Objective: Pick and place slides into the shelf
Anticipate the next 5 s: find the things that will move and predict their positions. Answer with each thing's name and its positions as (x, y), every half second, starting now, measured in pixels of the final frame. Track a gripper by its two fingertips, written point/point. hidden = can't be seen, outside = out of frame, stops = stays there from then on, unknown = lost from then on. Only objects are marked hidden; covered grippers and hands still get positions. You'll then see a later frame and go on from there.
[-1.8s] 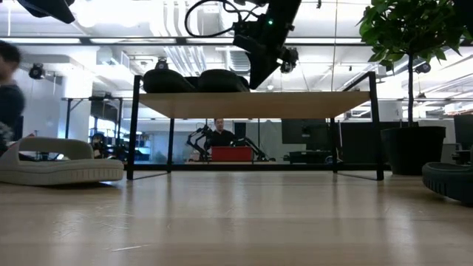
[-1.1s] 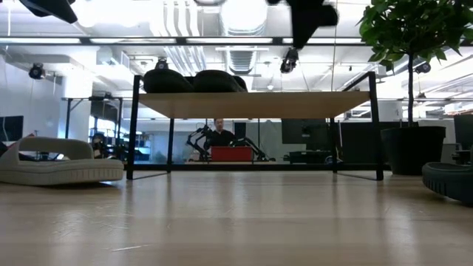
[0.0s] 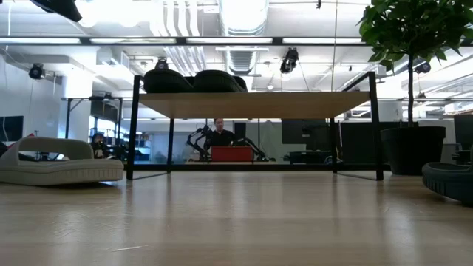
dark ribbed slide sandal: (455, 182) (454, 179) (454, 177) (454, 176) (438, 122) (274, 16) (253, 12) (272, 49) (282, 72) (272, 74) (267, 78)
robot's left gripper: (78, 16)/outside (77, 18)/outside (78, 23)/(58, 6) stops
robot's right gripper: outside outside outside outside (467, 58)/(466, 58) outside outside (279, 54)/(279, 54) (277, 74)/(277, 74) (270, 80)/(271, 77) (271, 78)/(274, 71)

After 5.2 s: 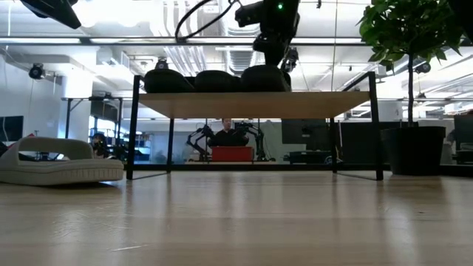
dark ribbed slide sandal: hidden hidden hidden hidden hidden hidden hidden hidden (362, 21) (319, 18) (301, 40)
robot's left gripper: (77, 24)/(60, 5) (77, 24)/(60, 6) (77, 26)/(59, 8) (79, 26)/(60, 9) (79, 25)/(60, 9) (84, 30)/(73, 12) (90, 33)/(81, 16) (95, 36)/(89, 21) stops
robot's right gripper: (270, 72)/(273, 65) (274, 61)/(278, 55) (283, 2)/(294, 13) outside outside outside outside outside (445, 13)/(445, 13) outside (294, 52)/(294, 52)

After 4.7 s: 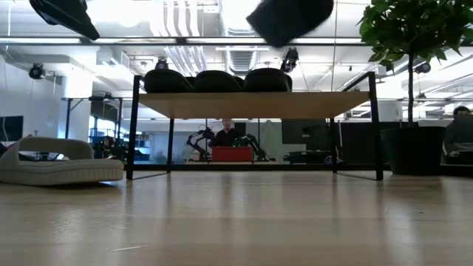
black slide sandal: (169, 82) (169, 82) (170, 82) (169, 81) (164, 78) (163, 78) (163, 78) (160, 77) stops
black slide sandal: (220, 82) (220, 82) (221, 82) (220, 81) (215, 77) (214, 77) (214, 77) (210, 76) stops
dark ribbed slide sandal: (268, 81) (268, 81) (270, 81) (270, 79) (266, 75) (265, 75) (265, 75) (262, 72) stops
dark ribbed slide sandal: (290, 16) (308, 56) (319, 77) (321, 74) (324, 70) (324, 69) (324, 69) (329, 64) (333, 61) (331, 62) (325, 68)
robot's right gripper: (284, 13)/(284, 13) (299, 63)/(300, 63) (307, 70)/(307, 69) (320, 88)/(320, 88) (315, 74)/(319, 72) (317, 56)/(322, 54) (317, 74)/(317, 74) (319, 63)/(319, 63) (329, 12)/(329, 13) (345, 59)/(346, 59) (320, 64)/(321, 64)

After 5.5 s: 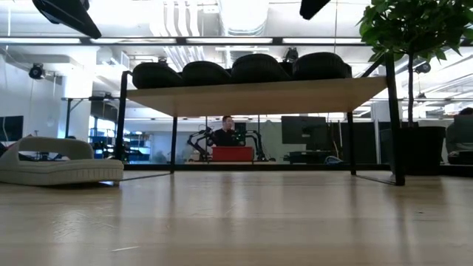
black slide sandal: (158, 76) (159, 76) (165, 76) (168, 77) stops
black slide sandal: (207, 75) (208, 75) (214, 76) (218, 76) stops
dark ribbed slide sandal: (262, 69) (263, 70) (267, 73) (270, 74) stops
beige slide sandal: hidden hidden hidden hidden hidden hidden hidden hidden hidden (76, 106) (143, 138)
robot's left gripper: (98, 35)/(89, 22) (96, 37)/(86, 24) (97, 37)/(88, 24) (64, 56)/(53, 43) outside outside outside outside outside (114, 96)/(114, 97) (182, 129)/(183, 131)
robot's right gripper: (305, 15)/(306, 17) (369, 65)/(370, 66) (375, 99)/(376, 97) (348, 23)/(350, 25) (380, 15)/(381, 17) (413, 16)/(410, 17) (432, 35)/(428, 35) (426, 37)/(424, 38) (437, 39)/(435, 39) stops

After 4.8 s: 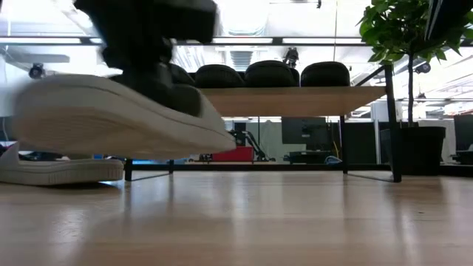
beige slide sandal: (53, 163) (53, 163) (53, 163) (53, 163) (51, 163) (49, 163) (81, 146) (163, 105) (246, 64) (269, 82) (275, 153)
beige slide sandal: (120, 118) (177, 167) stops
robot's left gripper: (172, 113)/(172, 113) (189, 122)/(193, 135) (154, 90)/(157, 106) (21, 90)/(21, 100) (15, 108)/(18, 121) (15, 135)/(17, 151) (25, 151)/(26, 151) outside (233, 65)/(234, 65) (246, 107)/(246, 107) (256, 123)/(273, 132)
robot's right gripper: (435, 41)/(432, 41) (443, 42)/(440, 42) (443, 42)/(440, 42) (441, 43)/(438, 43) (440, 44)/(437, 44) (438, 44)/(436, 45) (435, 46)/(433, 46) (430, 48)/(427, 48) outside/(472, 22) outside outside

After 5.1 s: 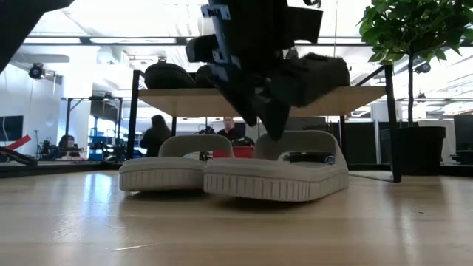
black slide sandal: (170, 77) hidden (170, 77) (170, 77) hidden hidden (186, 19) hidden hidden hidden hidden
black slide sandal: (220, 77) (220, 77) (220, 77) (220, 77) (220, 77) (220, 77) (236, 43) (234, 27) (222, 31) hidden hidden
dark ribbed slide sandal: hidden (271, 75) (271, 75) (271, 75) (271, 75) (271, 75) (293, 48) (289, 35) (271, 38) hidden hidden
dark ribbed slide sandal: (325, 75) (325, 75) (325, 75) (325, 75) (325, 75) (325, 75) (314, 48) (289, 35) (271, 38) hidden hidden
wooden shelf with black frame: (262, 115) (262, 115) (262, 115) (262, 115) (262, 115) (262, 115) (237, 95) (211, 84) (202, 98) (203, 114) hidden
beige slide sandal: (180, 166) (180, 166) (180, 166) (180, 166) (194, 164) (218, 162) (225, 162) stops
robot's left gripper: (250, 118)/(271, 129) (177, 105)/(175, 116) (148, 180)/(147, 181) (148, 139)/(148, 139) (115, 156)/(115, 156) (189, 171)/(189, 171) (193, 153)/(193, 153) (181, 138)/(181, 138) (213, 194)/(213, 194) (214, 212)/(214, 212) (213, 210)/(213, 210)
robot's right gripper: outside outside outside outside outside outside outside outside (348, 16)/(349, 16) (293, 26)/(293, 26) (260, 75)/(260, 76)

